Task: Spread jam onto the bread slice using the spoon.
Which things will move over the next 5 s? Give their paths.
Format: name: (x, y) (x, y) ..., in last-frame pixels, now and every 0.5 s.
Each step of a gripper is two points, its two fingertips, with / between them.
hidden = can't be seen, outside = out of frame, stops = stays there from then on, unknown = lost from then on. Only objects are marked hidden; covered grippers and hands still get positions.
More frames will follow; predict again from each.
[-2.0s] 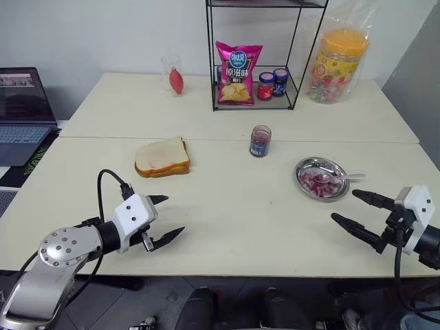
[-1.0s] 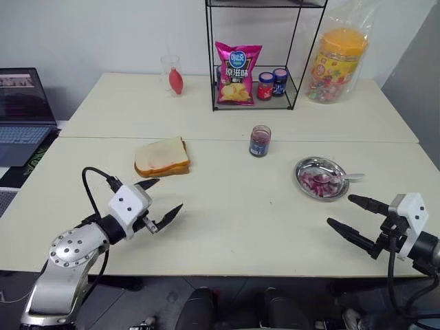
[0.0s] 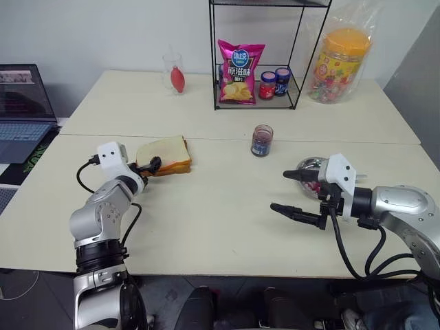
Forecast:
white bread slice: (162, 155) (166, 153) (167, 152) (167, 152) (167, 152) (169, 151) (183, 148) (211, 178) (240, 208) (242, 209) (242, 203)
left gripper: (132, 162)/(159, 158) (138, 160)/(162, 155) (136, 155)/(159, 148) (141, 157)/(163, 150) (145, 157)/(164, 151) (148, 157)/(154, 156) (162, 142)/(166, 142) (189, 166)/(193, 167) (217, 190)/(219, 192) (219, 189)/(223, 193) (219, 183)/(225, 188)
right gripper: (270, 206)/(283, 174) (265, 201)/(277, 168) (265, 203)/(277, 171) (266, 201)/(278, 169) (266, 199)/(279, 167) (267, 200)/(279, 168) (267, 199)/(280, 168) (280, 220)/(290, 186) (293, 240)/(300, 204) (291, 242)/(299, 206) (286, 239)/(295, 203)

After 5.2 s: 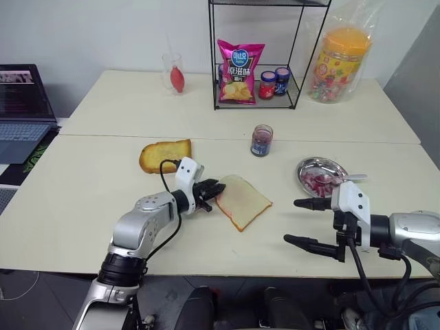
white bread slice: (242, 201) (240, 202) (237, 202) (235, 202) (234, 201) (234, 201) (234, 201) (234, 201) (231, 201) stops
metal spoon: (340, 178) (338, 177) (335, 175) (332, 173) (331, 172) (330, 172) (331, 170) (333, 164) (302, 132) (269, 109) (253, 115)
left gripper: (219, 181)/(225, 186) (231, 173)/(239, 191) (251, 165)/(254, 199) (267, 165)/(269, 205) (274, 167)/(276, 206) (275, 167)/(277, 207) (270, 165)/(273, 204) (258, 161)/(264, 197) (221, 150)/(236, 180) (198, 141)/(219, 164) (193, 139)/(216, 159)
right gripper: (284, 237)/(294, 202) (310, 212)/(327, 193) (344, 180)/(368, 181) (361, 164)/(379, 176) (352, 159)/(357, 171) (348, 155)/(351, 168) (347, 156)/(349, 164) (350, 151)/(351, 158) (320, 107)/(321, 115) (282, 79)/(283, 85) (256, 92)/(258, 96)

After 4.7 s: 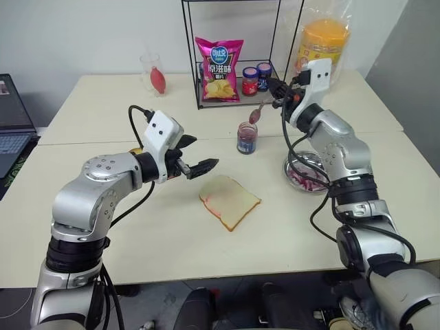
metal spoon: (260, 109) (249, 119) (250, 122) (250, 124) (252, 125) (253, 123) (255, 121) (256, 119) (258, 115) stops
right gripper: (269, 80)/(270, 85) (248, 100)/(250, 104) (252, 103)/(253, 107) (255, 106)/(257, 111) (259, 107)/(260, 112) (262, 105)/(264, 110) (266, 103)/(267, 108) (269, 99)/(270, 105) (274, 93)/(274, 100) (275, 95)/(276, 101) (277, 101)/(278, 107)

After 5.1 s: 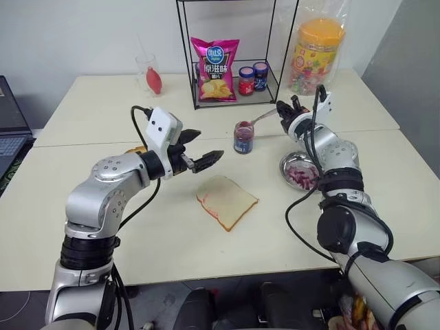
metal spoon: (259, 118) (258, 118) (253, 111) (234, 148) (220, 179) (223, 177) (228, 176) (224, 177) (223, 174) (230, 180) (237, 182)
left gripper: (201, 132)/(224, 152) (195, 133)/(218, 152) (184, 146)/(204, 168) (165, 186)/(179, 217) (171, 205)/(184, 238) (175, 202)/(187, 235) (181, 199)/(192, 232) (175, 191)/(188, 222) (175, 191)/(188, 222) (175, 194)/(188, 226) (176, 200)/(187, 233)
right gripper: (278, 102)/(278, 108) (278, 102)/(278, 108) (273, 92)/(274, 98) (250, 124)/(252, 130) (229, 153)/(231, 159) (229, 154)/(231, 159) (228, 157)/(231, 161) (223, 157)/(226, 162) (229, 151)/(231, 157) (243, 161)/(245, 166) (253, 166)/(254, 172)

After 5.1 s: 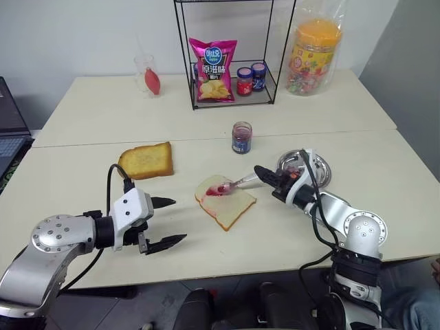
metal spoon: (239, 182) (228, 182) (238, 192) (234, 189) (230, 188) (246, 195) (266, 177) (312, 159) (332, 167) (328, 166) (316, 169)
left gripper: (176, 201)/(187, 234) (177, 205)/(188, 239) (177, 206)/(188, 240) (177, 206)/(188, 239) (178, 205)/(188, 239) (182, 203)/(192, 238) (199, 192)/(208, 227) (242, 171)/(250, 209) (280, 179)/(283, 215) (285, 173)/(291, 208) (286, 171)/(293, 206)
right gripper: (255, 167)/(256, 173) (243, 167)/(245, 172) (254, 178)/(255, 183) (249, 176)/(251, 180) (245, 175)/(247, 179) (261, 181)/(263, 185) (283, 164)/(285, 169) (333, 149)/(335, 155) (351, 160)/(352, 165) (343, 159)/(344, 165) (330, 153)/(355, 155)

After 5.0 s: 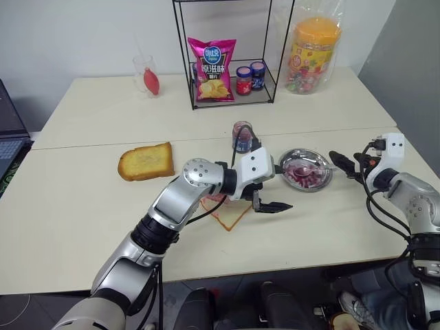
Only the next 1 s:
left gripper: (286, 171)/(293, 206) (255, 165)/(264, 199) (197, 158)/(212, 187)
right gripper: (330, 153)/(355, 155) (322, 150)/(347, 144) (309, 167)/(334, 149)

